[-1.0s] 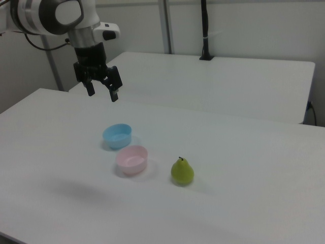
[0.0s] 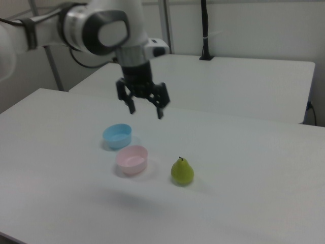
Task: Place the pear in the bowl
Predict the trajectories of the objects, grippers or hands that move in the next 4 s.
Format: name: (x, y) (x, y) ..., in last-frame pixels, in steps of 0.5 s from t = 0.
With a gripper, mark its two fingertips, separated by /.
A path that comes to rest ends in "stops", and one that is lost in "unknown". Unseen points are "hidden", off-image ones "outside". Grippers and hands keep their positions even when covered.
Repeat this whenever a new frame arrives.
green pear: (182, 172) (182, 172) (182, 172) (185, 171) (178, 167) (158, 158) (138, 150) (134, 151) (134, 154)
gripper: (161, 117)/(135, 113) (183, 146)/(159, 141) (192, 167)/(169, 163) (195, 173)/(175, 170) (194, 172)/(177, 169) (184, 160)/(166, 158) (148, 150)/(131, 148) (140, 154)/(125, 152) (141, 150)/(121, 148)

